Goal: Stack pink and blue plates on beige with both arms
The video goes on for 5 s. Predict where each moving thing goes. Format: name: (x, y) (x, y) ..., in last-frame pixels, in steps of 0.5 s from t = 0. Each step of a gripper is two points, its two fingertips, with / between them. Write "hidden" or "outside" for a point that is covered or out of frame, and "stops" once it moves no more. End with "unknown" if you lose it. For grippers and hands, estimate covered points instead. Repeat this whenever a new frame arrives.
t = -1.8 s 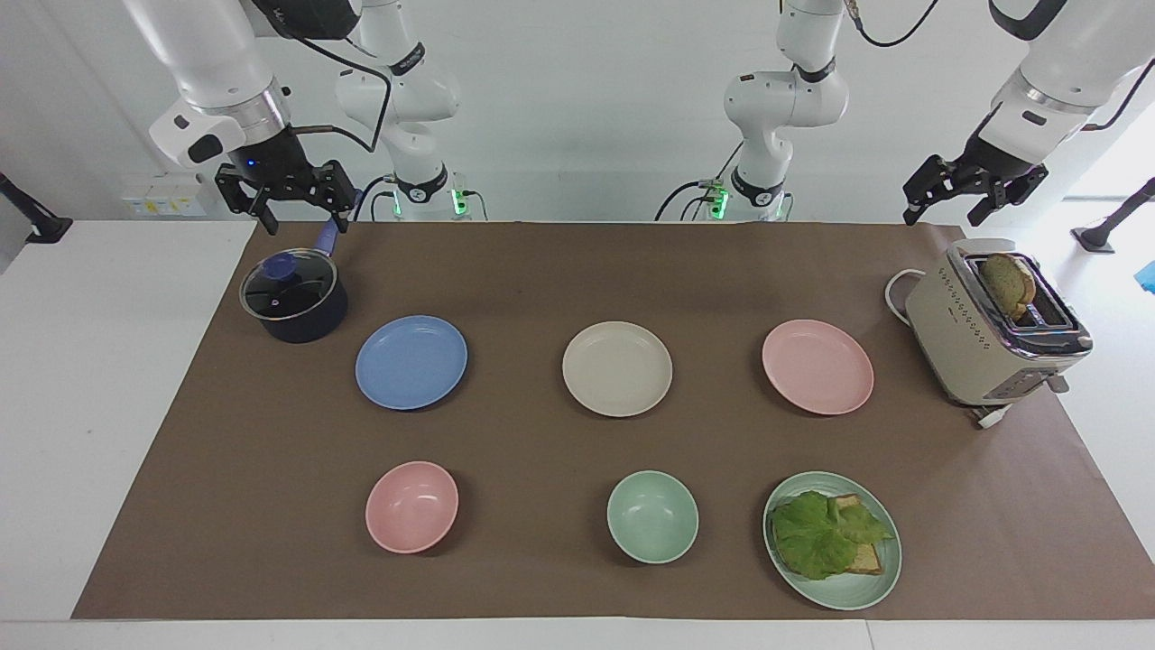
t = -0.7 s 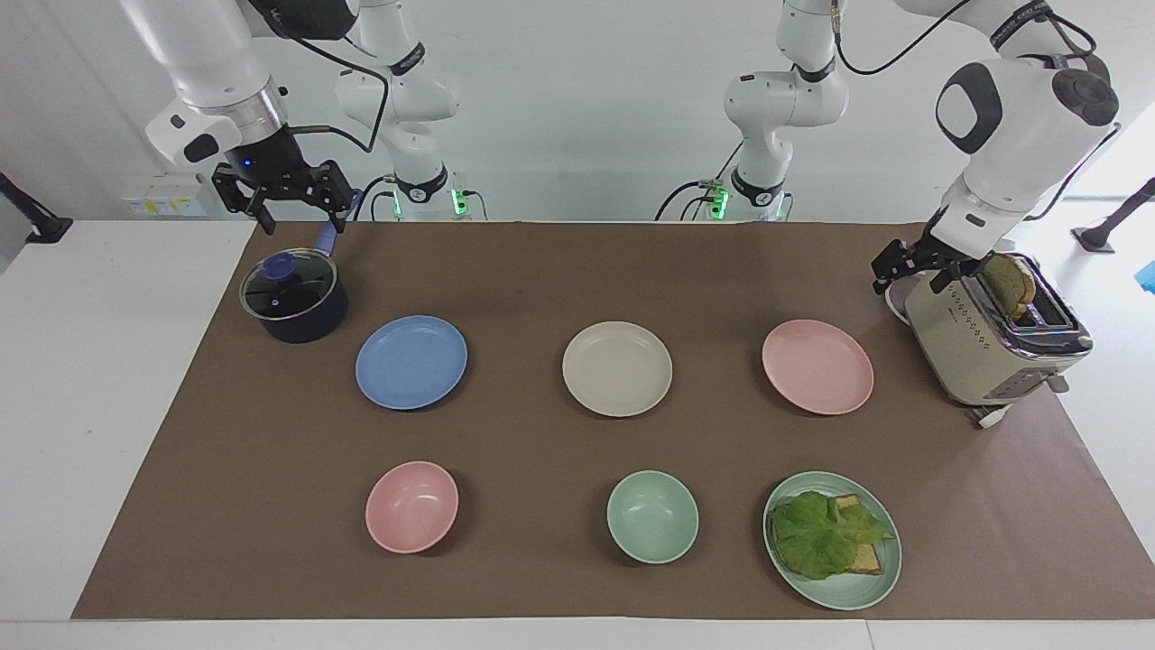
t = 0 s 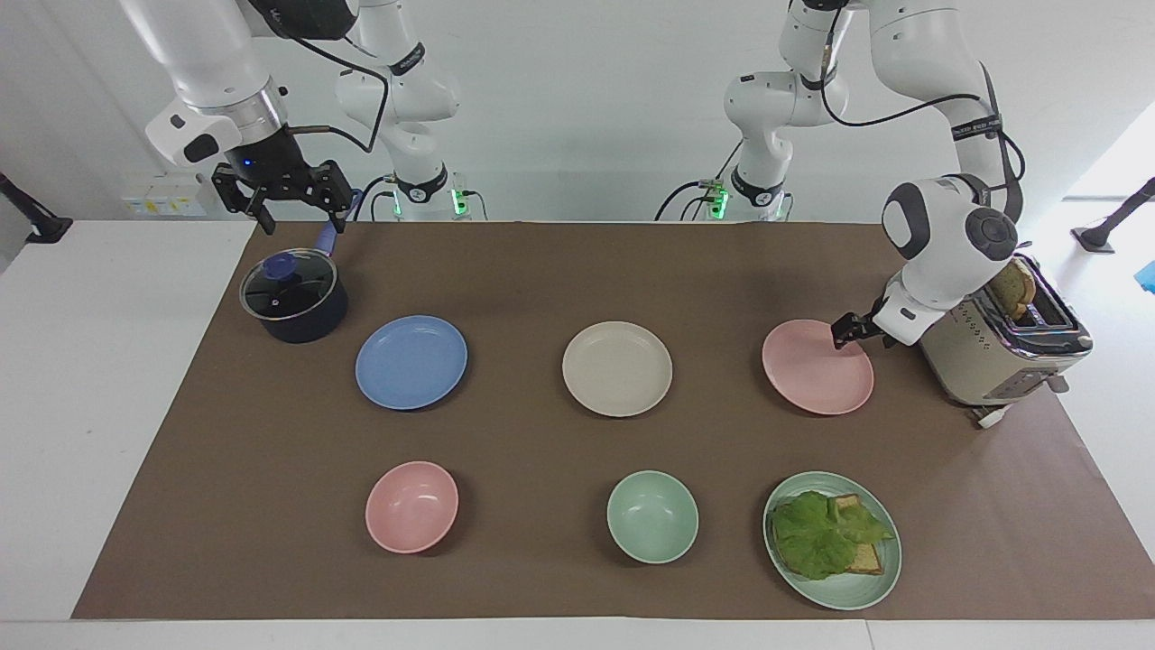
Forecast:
pink plate: (818, 367) (818, 367) (810, 355) (801, 338) (781, 333) (707, 338) (639, 344) (621, 353) (615, 359) stops
robot's left gripper: (841, 345)/(887, 343) (835, 344)/(878, 341) (849, 345)/(857, 345) (854, 331)/(856, 331) (825, 321)/(827, 321) (744, 325)/(746, 325) (678, 333)/(680, 332) (662, 343)/(663, 342) (662, 344)/(664, 343) (654, 347)/(679, 342) (713, 350)/(757, 343)

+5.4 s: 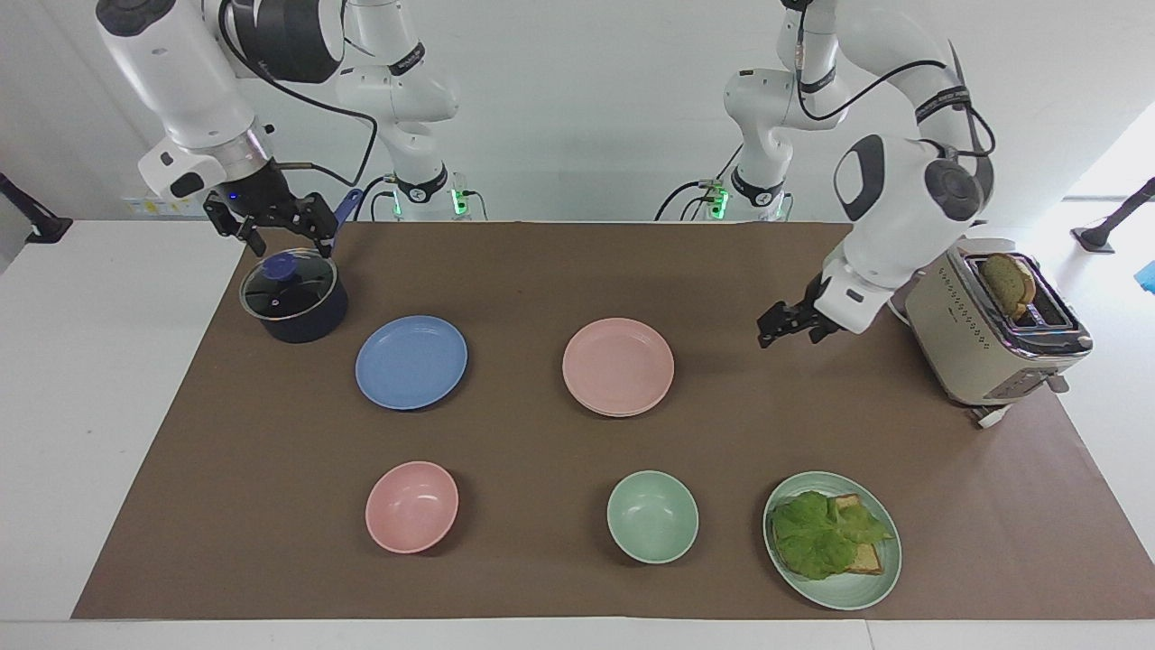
blue plate: (412, 361) (412, 361) (412, 361) (412, 361) (410, 360) (410, 359) (409, 352) (413, 341) (536, 347) (605, 350) (619, 356)
robot's left gripper: (821, 335)/(870, 331) (886, 314)/(944, 311) (917, 284)/(978, 279) (924, 243)/(986, 239) stops
robot's right gripper: (271, 273)/(329, 275) (307, 324)/(359, 325) (328, 352)/(376, 351) (340, 361)/(384, 359) (358, 363)/(368, 363) (354, 360)/(359, 359) (347, 346)/(350, 345) (379, 340)/(381, 339) (468, 341)/(471, 341) (542, 348)/(545, 348) (563, 355)/(566, 355)

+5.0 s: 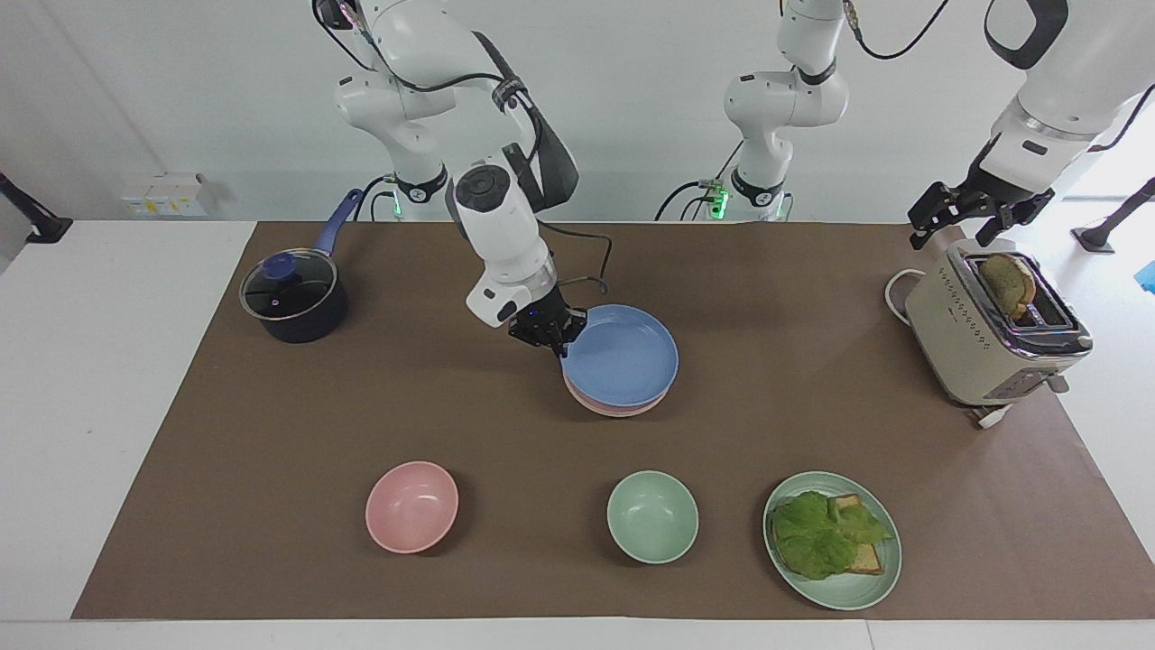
robot's right gripper: (563, 355)/(566, 355) (569, 360)/(571, 360) (563, 362)/(566, 361) (546, 365)/(577, 361) (485, 367)/(536, 362) (412, 337)/(469, 338) (363, 281)/(425, 284) (324, 236)/(388, 237) (286, 226)/(351, 232) (285, 226)/(350, 232) (267, 222)/(332, 227)

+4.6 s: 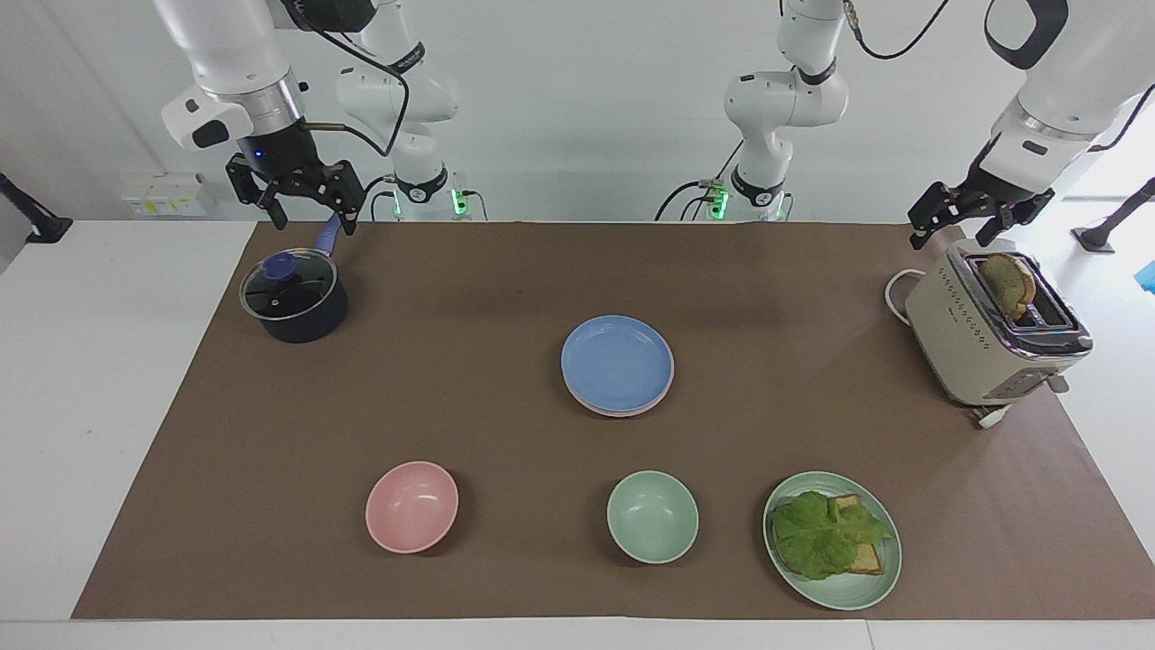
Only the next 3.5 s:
robot's right gripper: (281, 223)/(345, 229) (268, 222)/(333, 228) (268, 222)/(333, 228) (268, 222)/(333, 227) (267, 222)/(331, 227) (258, 222)/(322, 227) (261, 222)/(324, 227) (270, 219)/(333, 223)

